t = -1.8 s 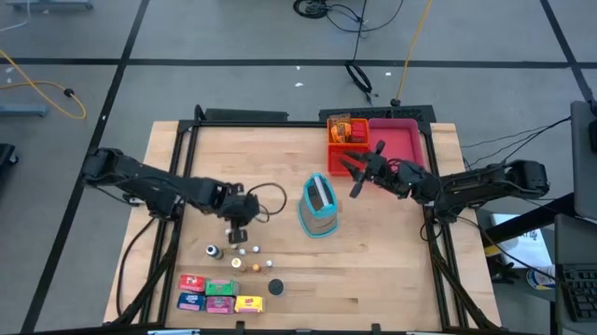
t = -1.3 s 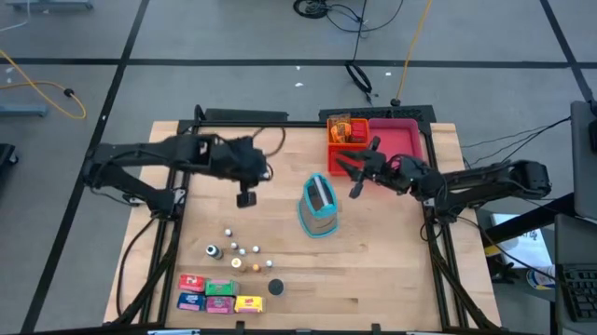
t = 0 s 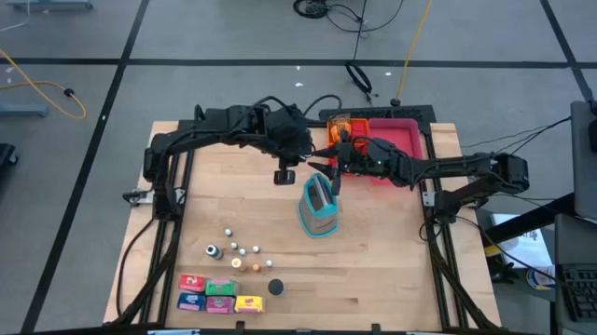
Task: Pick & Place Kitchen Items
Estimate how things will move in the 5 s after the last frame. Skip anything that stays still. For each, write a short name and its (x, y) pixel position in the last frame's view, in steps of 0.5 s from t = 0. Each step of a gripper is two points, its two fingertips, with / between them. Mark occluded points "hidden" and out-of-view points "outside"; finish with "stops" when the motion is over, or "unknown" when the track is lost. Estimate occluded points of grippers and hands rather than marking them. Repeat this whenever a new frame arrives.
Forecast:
small dark bottle with white cap: (312, 151) hidden (314, 158) (313, 158) (312, 152) (335, 151) (353, 152) (361, 154) (362, 154) (358, 154) (349, 159)
robot's left gripper: (305, 155)/(305, 159) (313, 157)/(313, 162) (315, 158)/(314, 163) (313, 155)/(313, 163) (300, 146)/(300, 155) (282, 145)/(283, 153) (279, 148)/(280, 156) (269, 163)/(270, 171) (252, 178)/(254, 185) stops
robot's right gripper: (309, 162)/(311, 153) (309, 162)/(311, 153) (308, 160)/(309, 155) (308, 160)/(309, 157) (312, 153)/(312, 151) (333, 148)/(334, 146) (351, 155)/(352, 154) (359, 157)/(360, 155) (359, 157)/(361, 155) (355, 156)/(357, 155) (353, 155)/(358, 151)

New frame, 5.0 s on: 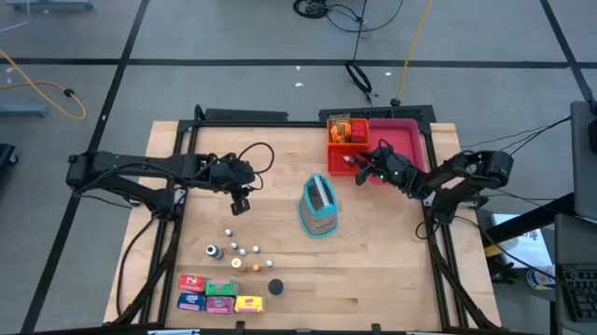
robot's left gripper: (252, 183)/(254, 190) (253, 197)/(254, 204) (240, 225)/(240, 232) (227, 228)/(227, 236) (221, 229)/(221, 236) (226, 228)/(227, 235) (229, 228)/(230, 235) (225, 229)/(226, 237) (228, 228)/(228, 236) (228, 232)/(228, 233) (226, 229)/(226, 230)

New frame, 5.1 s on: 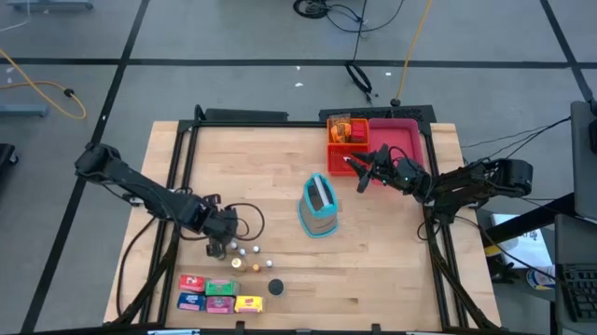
small dark bottle with white cap: hidden hidden hidden hidden hidden hidden (325, 145) (326, 143) (344, 152) (357, 159) (359, 159)
robot's left gripper: (224, 227)/(224, 227) (233, 208)/(233, 208) (255, 175)/(255, 175) (282, 150)/(282, 150) (311, 140)/(311, 140) (320, 142)/(320, 142) (324, 143)/(324, 143) (316, 139)/(317, 141) (282, 145)/(283, 147) (269, 157)/(269, 160) (244, 180)/(244, 182)
robot's right gripper: (347, 159)/(351, 153) (347, 159)/(351, 153) (336, 157)/(339, 151) (322, 151)/(325, 143) (321, 150)/(324, 142) (322, 148)/(325, 140) (323, 146)/(324, 143) (325, 144)/(326, 141) (343, 151)/(344, 148) (356, 160)/(357, 158) (358, 160)/(360, 158)

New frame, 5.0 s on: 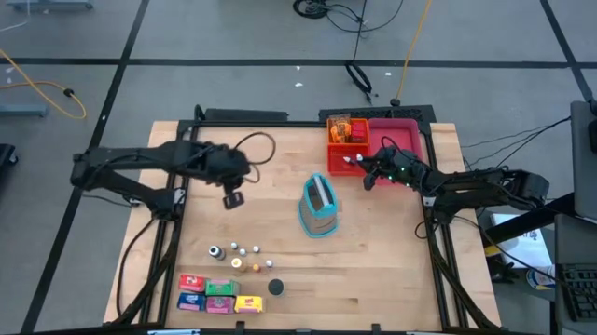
small dark bottle with white cap: (359, 159) (359, 158) (345, 167) stops
blue and white bottle: (217, 252) (217, 252) (217, 252) (217, 252) (217, 252) (217, 252) (217, 253) (216, 254) (215, 252) (215, 233) (237, 191)
robot's left gripper: (244, 180)/(244, 182) (229, 185)/(230, 187) (226, 201)/(226, 203) (215, 227)/(216, 231) (217, 242)/(219, 250) (214, 250)/(216, 259) (214, 250)/(215, 259) (211, 255)/(211, 256) (212, 252)/(212, 253) (214, 230)/(214, 231) (234, 187)/(235, 188)

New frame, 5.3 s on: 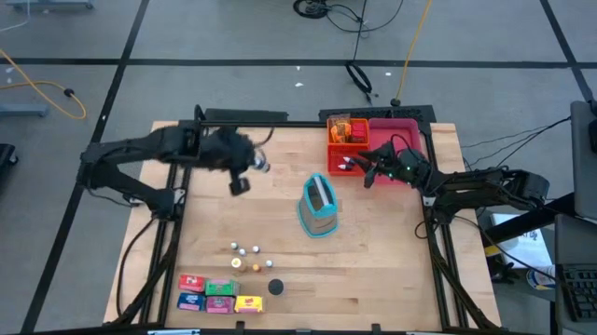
blue and white bottle: (260, 163) (290, 138) (313, 136) (319, 136) (323, 136) (323, 137) (326, 139) (334, 142) (342, 145) stops
robot's left gripper: (257, 159)/(257, 160) (289, 132)/(289, 133) (312, 129)/(312, 130) (323, 132)/(323, 133) (323, 133)/(323, 134) (323, 133)/(323, 135) (318, 132)/(319, 135) (301, 120)/(303, 128) (291, 129)/(294, 137) (276, 152)/(278, 158) (258, 175)/(259, 181)
robot's right gripper: (353, 157)/(356, 152) (348, 148)/(351, 143) (341, 137)/(344, 131) (330, 141)/(335, 132) (317, 142)/(321, 132) (318, 139)/(321, 132) (320, 139)/(323, 132) (326, 142)/(329, 136) (336, 146)/(340, 140) stops

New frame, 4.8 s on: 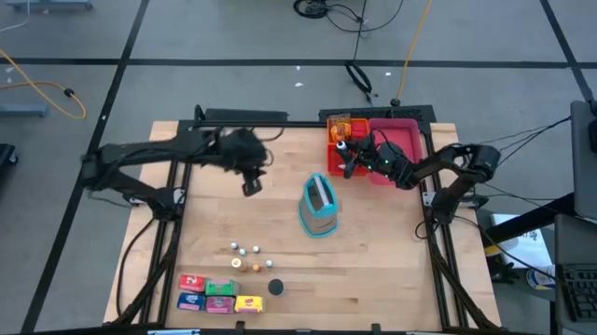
bottle with cream cap: (239, 264) (239, 264) (239, 264) (239, 264) (239, 264) (239, 264) (239, 264) (239, 264) (240, 265) (238, 260) (242, 230)
robot's left gripper: (264, 166)/(266, 172) (253, 180)/(255, 186) (256, 179)/(257, 185) (257, 187)/(258, 193) (248, 226)/(246, 233) (236, 250)/(235, 257) (239, 255)/(237, 267) (239, 255)/(238, 269) (240, 258)/(239, 266) (238, 254)/(237, 262) (243, 213)/(245, 220)
robot's right gripper: (335, 148)/(339, 143) (328, 147)/(332, 143) (328, 144)/(335, 137) (328, 140)/(335, 132) (341, 141)/(347, 133) (341, 155)/(346, 145) stops

